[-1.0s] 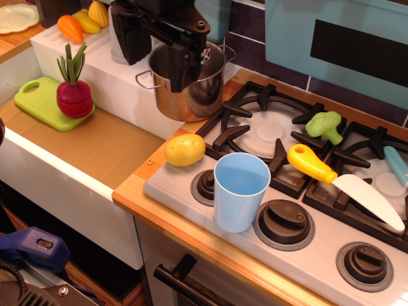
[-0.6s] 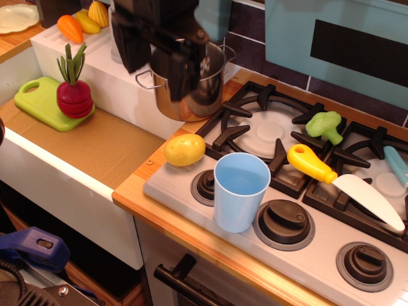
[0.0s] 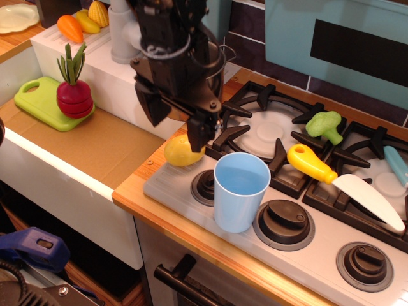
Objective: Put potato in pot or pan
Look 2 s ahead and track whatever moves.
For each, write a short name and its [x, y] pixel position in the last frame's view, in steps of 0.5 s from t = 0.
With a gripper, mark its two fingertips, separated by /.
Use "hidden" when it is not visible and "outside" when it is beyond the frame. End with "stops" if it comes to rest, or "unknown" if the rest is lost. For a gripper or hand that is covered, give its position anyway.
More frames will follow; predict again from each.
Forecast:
yellow toy potato: [184, 150] [184, 149] [183, 148] [161, 81] [161, 41]
black robot gripper: [156, 125]/[196, 152] [159, 147]/[195, 170] [164, 151]/[196, 171] [146, 86]/[172, 107] [148, 46]/[169, 65]

